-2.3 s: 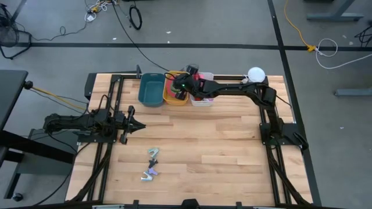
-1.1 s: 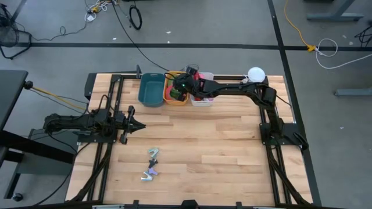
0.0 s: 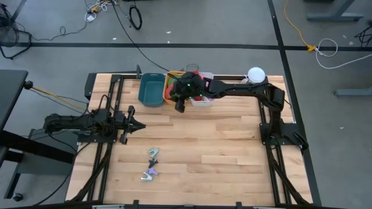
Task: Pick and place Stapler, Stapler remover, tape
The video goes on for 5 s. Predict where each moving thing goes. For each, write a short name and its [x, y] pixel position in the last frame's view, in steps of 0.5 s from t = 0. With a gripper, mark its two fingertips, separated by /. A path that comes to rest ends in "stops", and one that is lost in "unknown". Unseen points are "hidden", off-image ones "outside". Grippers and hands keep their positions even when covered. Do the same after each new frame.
robot's right gripper: [169, 100]/[170, 95] [179, 102]/[179, 101] [196, 105]/[196, 105] [211, 113]/[211, 113] [222, 117]/[222, 117] [227, 123]/[226, 123] [230, 124]/[230, 124] stops

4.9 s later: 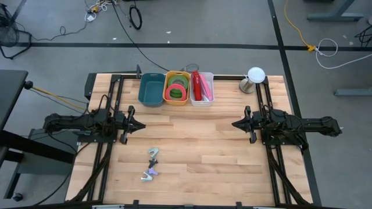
robot's left gripper: [145, 126]/[145, 127] [138, 121]/[138, 122] [137, 116]/[137, 117] [147, 113]/[147, 114] [157, 116]/[156, 117] [161, 126]/[161, 126] [158, 135]/[158, 136] [153, 139]/[157, 145] [151, 145]/[155, 151] [147, 147]/[150, 153] [150, 145]/[153, 150]

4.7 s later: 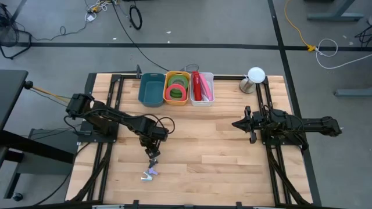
robot's left gripper: [149, 148]/[152, 153] [150, 147]/[152, 151] [150, 151]/[151, 152] [151, 151]/[151, 151] [155, 135]/[155, 136] [154, 107]/[154, 107] [149, 90]/[150, 90] [148, 90]/[153, 93] [157, 110]/[162, 113] [158, 127]/[162, 131] [157, 135]/[159, 141]

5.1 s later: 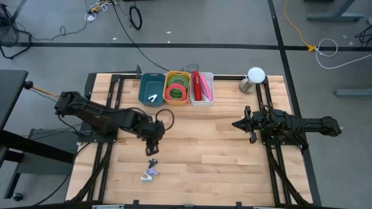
black staple remover: [153, 163] [153, 163] [153, 163] [153, 163] [153, 163] [153, 164] [154, 165] [154, 164] [157, 155] [166, 145] [167, 139]
robot's left gripper: [157, 137]/[158, 144] [153, 152]/[154, 159] [150, 161]/[150, 168] [150, 160]/[151, 167] [150, 161]/[151, 167] [150, 163]/[150, 165] [150, 164]/[150, 164] [151, 164]/[151, 164] [155, 156]/[155, 156] [164, 145]/[164, 145] [167, 135]/[167, 135]

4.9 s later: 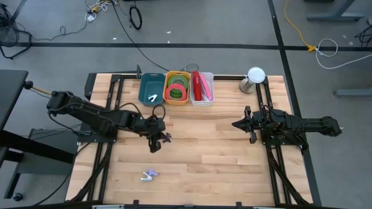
black staple remover: [167, 138] [166, 146] [166, 146] [166, 146] [166, 146] [166, 146] [166, 146] [167, 144] [170, 140] [173, 137] hidden
robot's left gripper: [167, 137]/[167, 137] [168, 130]/[168, 130] [168, 132]/[168, 134] [166, 130]/[168, 142] [167, 138]/[166, 151] [166, 140]/[165, 154] [166, 140]/[165, 153] [165, 142]/[164, 152] [165, 144]/[165, 149] [170, 138]/[170, 143] [169, 118]/[170, 123]

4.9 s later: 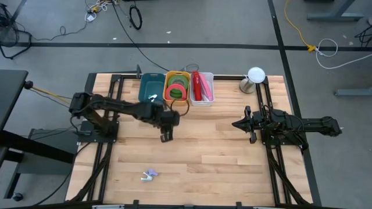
robot's left gripper: [170, 123]/[171, 128] [157, 96]/[159, 100] [150, 79]/[152, 83] [151, 75]/[154, 79] [153, 81]/[156, 84] [151, 81]/[157, 88] [144, 85]/[151, 94] [151, 96]/[155, 106] [161, 116]/[160, 129] [160, 136]/[156, 149] [150, 158]/[143, 171]

